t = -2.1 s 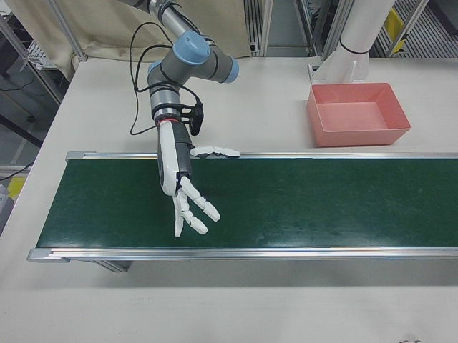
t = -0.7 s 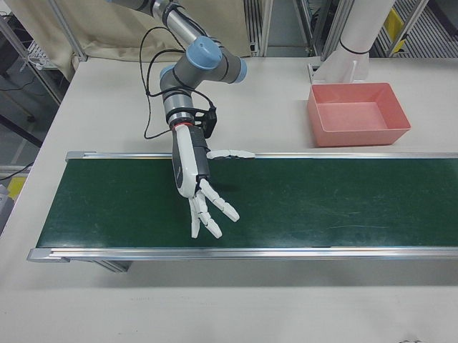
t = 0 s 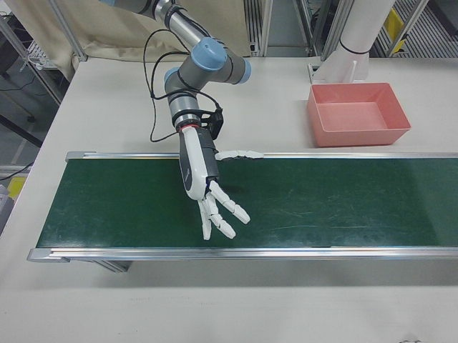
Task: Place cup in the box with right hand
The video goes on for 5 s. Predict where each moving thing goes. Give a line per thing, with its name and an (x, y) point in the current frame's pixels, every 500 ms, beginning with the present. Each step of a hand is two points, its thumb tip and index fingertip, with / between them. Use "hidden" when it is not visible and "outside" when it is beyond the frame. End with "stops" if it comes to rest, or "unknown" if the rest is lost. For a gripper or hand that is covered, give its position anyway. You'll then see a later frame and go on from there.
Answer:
blue plastic cup: hidden hidden hidden hidden hidden hidden hidden (427, 191) (395, 191) (362, 190) (329, 190)
white robot hand: (263, 155)/(248, 221) (267, 159)/(253, 225) (271, 164)/(257, 230) (275, 166)/(261, 232) (279, 165)/(266, 230) (283, 164)/(273, 227) (286, 163)/(277, 225) (290, 162)/(281, 223) (291, 163)/(283, 223) stops

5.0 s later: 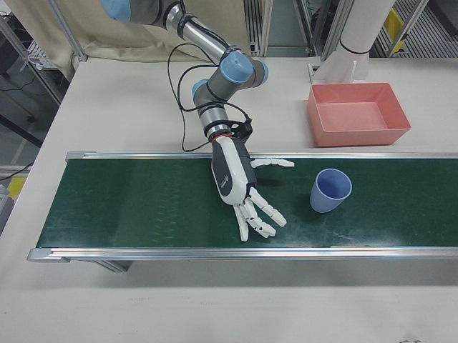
blue plastic cup: (330, 190) (298, 190) (269, 187) (258, 169) (280, 133) (341, 75) (368, 56) (363, 71) (358, 87) (346, 107) (338, 122)
white robot hand: (293, 164)/(285, 224) (292, 166)/(282, 225) (290, 167)/(279, 223) (279, 155)/(273, 201) (296, 122)/(299, 162) (348, 60)/(366, 98) (370, 39)/(393, 75) (367, 56)/(386, 87) (364, 67)/(382, 96) (370, 50)/(396, 90) (366, 38)/(396, 92)

